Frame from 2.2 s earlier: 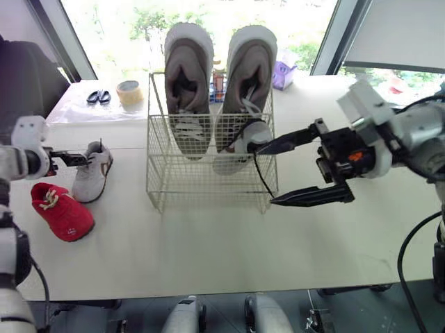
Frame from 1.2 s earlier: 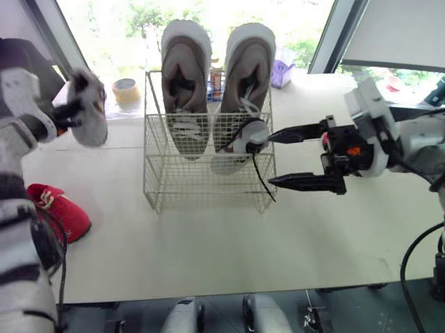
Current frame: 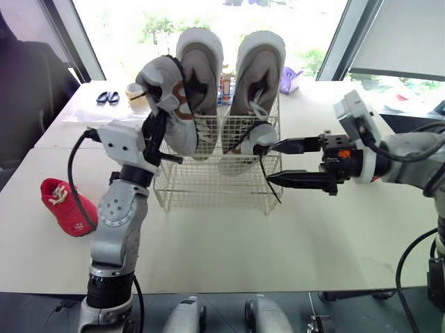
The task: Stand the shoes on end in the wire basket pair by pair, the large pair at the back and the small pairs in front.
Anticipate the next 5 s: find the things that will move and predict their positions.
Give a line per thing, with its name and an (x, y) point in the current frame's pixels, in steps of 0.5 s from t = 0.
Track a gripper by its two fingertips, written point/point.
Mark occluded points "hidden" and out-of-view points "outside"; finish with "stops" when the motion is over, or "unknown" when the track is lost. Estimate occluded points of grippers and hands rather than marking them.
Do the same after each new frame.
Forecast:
small white sneaker: (169, 104) (174, 129) (181, 137) (188, 144) (185, 145) (181, 146) (180, 146) (180, 146) (178, 146) stops
small red shoe: (359, 159) (357, 157) (357, 157) (357, 157) (355, 156) (351, 154) (350, 153) (348, 153) (377, 115) (399, 86) hidden
small red shoe: (69, 207) (68, 209) (68, 209) (68, 209) (67, 212) (64, 215) (64, 215) (64, 215) stops
left gripper: (165, 110)/(158, 109) (168, 134)/(158, 133) (170, 146)/(150, 147) (163, 172)/(151, 170) (202, 206)/(189, 187) (221, 221)/(204, 199) (216, 222)/(197, 202) (210, 219)/(190, 199) (191, 185)/(170, 169) (157, 112)/(142, 98) (134, 39)/(129, 26)
right gripper: (266, 178)/(270, 147) (263, 180)/(269, 151) (261, 182)/(266, 153) (274, 181)/(283, 156) (340, 168)/(362, 158) (359, 173)/(386, 167) (353, 168)/(376, 163) (350, 165)/(362, 161) (376, 130)/(385, 126) (370, 62)/(376, 60) (316, 11)/(322, 6)

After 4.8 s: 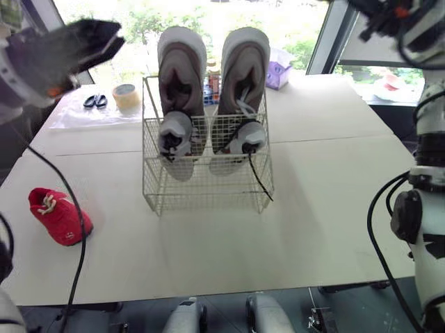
small red shoe: hidden hidden (207, 42) (194, 23) (177, 0) (195, 13) (209, 27) (261, 49) (266, 106) (244, 153) (242, 165)
left gripper: (125, 40)/(121, 25) (147, 38)/(140, 28) (169, 35)/(160, 32) (166, 19)/(156, 18) (157, 0)/(146, 0) (180, 13)/(169, 12) (201, 28)/(187, 27) (195, 115)/(178, 104) (192, 188)/(174, 171) (191, 209)/(172, 189) (187, 209)/(169, 189)
right gripper: (330, 0)/(335, 0) (297, 28)/(302, 14) (264, 56)/(269, 28) (259, 37)/(267, 22) (261, 6)/(272, 12) (254, 2)/(267, 5) (248, 0)/(262, 0) (277, 37)/(284, 31) (276, 104)/(278, 95) (253, 152)/(257, 139) (243, 169)/(247, 145)

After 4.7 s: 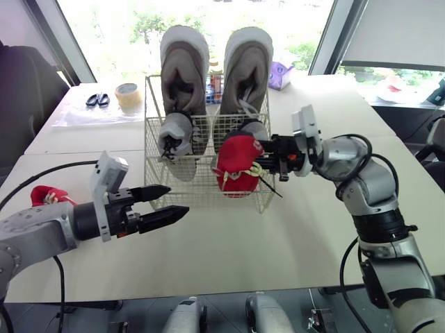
small red shoe: (239, 164) (243, 165) (248, 169) (249, 174) (248, 172) (254, 176) stops
small red shoe: (62, 214) (62, 214) (63, 214) (64, 213) (64, 213) (64, 213) (64, 213) (63, 213) (63, 214) (59, 215) (53, 216)
left gripper: (190, 208)/(171, 188) (185, 210)/(167, 190) (181, 210)/(163, 191) (179, 207)/(163, 189) (179, 208)/(162, 189) (179, 208)/(163, 190) (144, 181)/(129, 169) (108, 154)/(96, 148) (71, 143)/(60, 141) (35, 190)/(26, 183) (41, 197)/(33, 193)
right gripper: (245, 162)/(250, 146) (242, 174)/(244, 144) (240, 187)/(242, 144) (248, 196)/(245, 151) (247, 190)/(246, 147) (261, 196)/(261, 153) (261, 171)/(262, 123) (261, 145)/(262, 94) (264, 134)/(262, 80) (275, 174)/(257, 123) (276, 182)/(258, 134)

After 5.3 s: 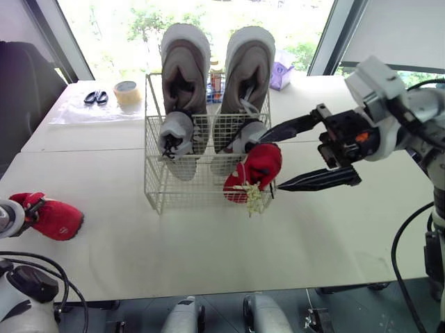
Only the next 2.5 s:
small white sneaker: (177, 145) (177, 145) (184, 144) stops
small red shoe: (49, 216) (46, 119) (122, 99) (141, 127) (160, 154) (171, 171)
left gripper: (45, 201)/(38, 199) (31, 125)/(24, 117) (105, 105)/(95, 98) (127, 135)/(114, 124) (150, 165)/(134, 150) (163, 182)/(145, 165)
right gripper: (276, 187)/(258, 140) (282, 157)/(267, 116) (278, 138)/(269, 105) (274, 151)/(265, 119) (271, 164)/(262, 133) (268, 172)/(259, 142)

